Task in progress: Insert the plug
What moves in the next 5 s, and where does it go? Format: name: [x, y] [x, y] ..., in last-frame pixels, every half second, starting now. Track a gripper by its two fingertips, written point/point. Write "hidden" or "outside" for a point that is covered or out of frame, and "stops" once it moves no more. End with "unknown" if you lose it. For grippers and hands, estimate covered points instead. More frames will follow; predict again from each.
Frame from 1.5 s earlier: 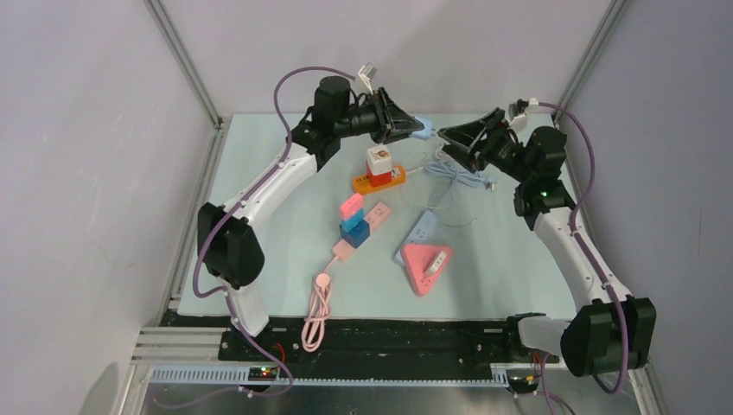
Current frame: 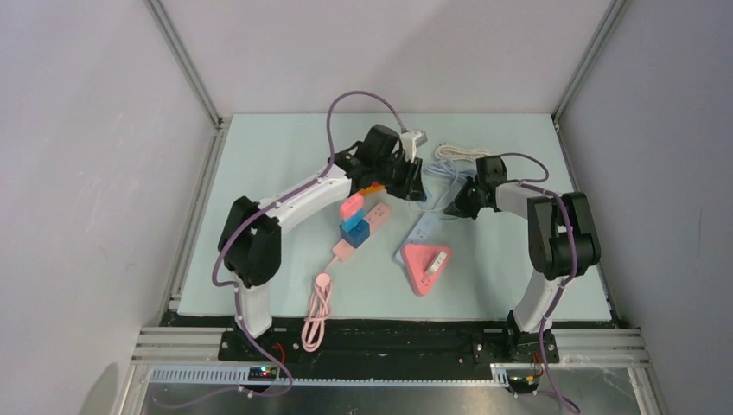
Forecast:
light blue charger plug: [421, 198] [423, 222] stops
robot's left gripper: [420, 196]/[425, 198] [410, 228]/[416, 232] [411, 220]/[418, 224] [412, 224]/[419, 228] [410, 223]/[417, 226] [412, 223]/[419, 226] [413, 224]/[419, 228] stops
robot's right gripper: [447, 211]/[447, 211] [446, 207]/[447, 207] [445, 207]/[445, 208] [445, 208]/[445, 208] [443, 209]/[443, 209] [442, 210]/[442, 210] [443, 211]/[443, 211] [445, 215]/[445, 215] [447, 216]/[450, 219] [441, 202]/[460, 218] [444, 189]/[467, 210]

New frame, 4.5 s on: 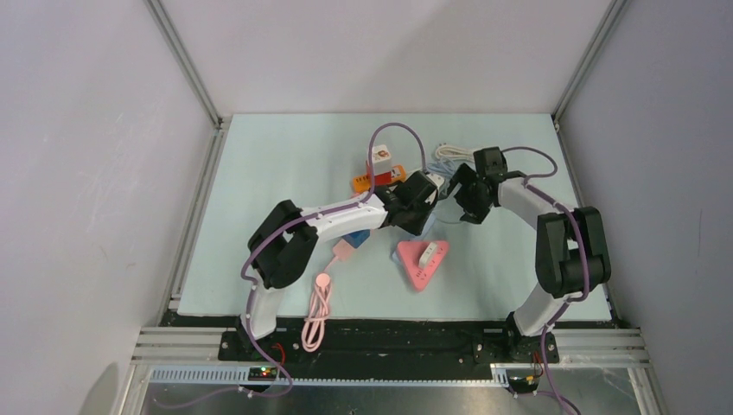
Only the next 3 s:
robot's left gripper: [413, 231]/[419, 235] [408, 227]/[421, 235] [405, 215]/[430, 229] [395, 182]/[423, 197] [339, 157]/[374, 167] [241, 176]/[279, 166] [229, 188]/[267, 177]
robot's right gripper: [440, 199]/[461, 217] [446, 189]/[469, 211] [457, 187]/[479, 210] [456, 182]/[480, 201] [457, 175]/[482, 191] [528, 157]/[558, 178] [572, 163]/[601, 192]

